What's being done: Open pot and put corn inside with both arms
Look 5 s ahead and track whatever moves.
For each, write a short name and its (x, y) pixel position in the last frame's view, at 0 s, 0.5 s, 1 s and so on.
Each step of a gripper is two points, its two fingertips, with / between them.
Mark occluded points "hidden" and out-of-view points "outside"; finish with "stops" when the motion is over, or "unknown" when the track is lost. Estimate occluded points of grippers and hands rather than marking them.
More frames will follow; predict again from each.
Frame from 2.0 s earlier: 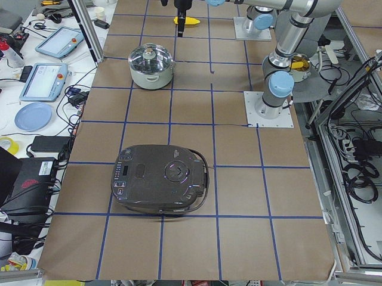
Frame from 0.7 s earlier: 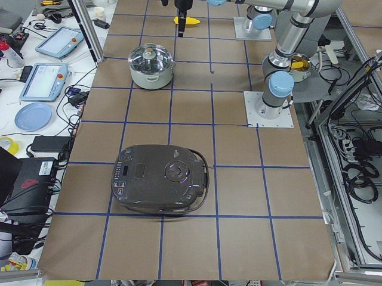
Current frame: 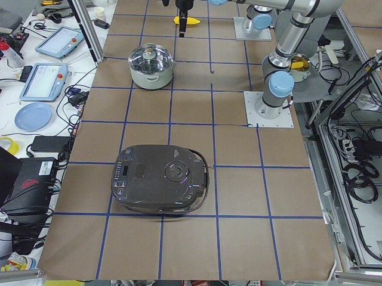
glass pot lid: (150, 58) (150, 58) (150, 58) (150, 58) (150, 58) (150, 58) (150, 58) (150, 58) (145, 58) (140, 63) (142, 98)
right gripper: (181, 37)/(182, 33) (182, 38)/(182, 33) (181, 38)/(181, 34) (172, 41)/(172, 37) (161, 45)/(161, 40) (152, 53)/(152, 48) (146, 58)/(146, 53) (147, 58)/(147, 53) (142, 56)/(142, 52) (138, 61)/(137, 56) (138, 97)/(138, 92)

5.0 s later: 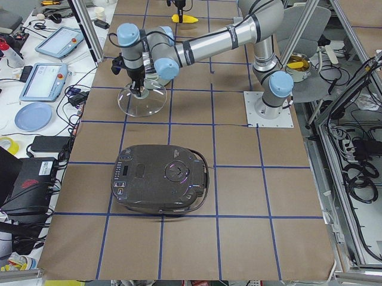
glass pot lid: (142, 98) (151, 107) (159, 116) (164, 121) stops
yellow corn cob: (184, 19) (173, 17) (161, 14) (153, 19) (151, 33) (148, 47) (148, 57) (149, 65) (149, 69) stops
left gripper: (181, 23)/(181, 18) (168, 21)/(168, 17) (155, 20)/(156, 15) (147, 25)/(148, 20) (144, 39)/(145, 34) (141, 53)/(142, 49) (141, 57)/(143, 53) (142, 60)/(143, 55) outside outside outside
right gripper: (138, 97)/(138, 92) (147, 105)/(147, 101) (155, 114)/(156, 109) (161, 109)/(162, 104) (165, 86)/(165, 81) (168, 63)/(168, 57) (175, 50)/(175, 44) (181, 39)/(181, 34) (181, 34)/(181, 29) (177, 33)/(177, 28) (174, 32)/(174, 28)

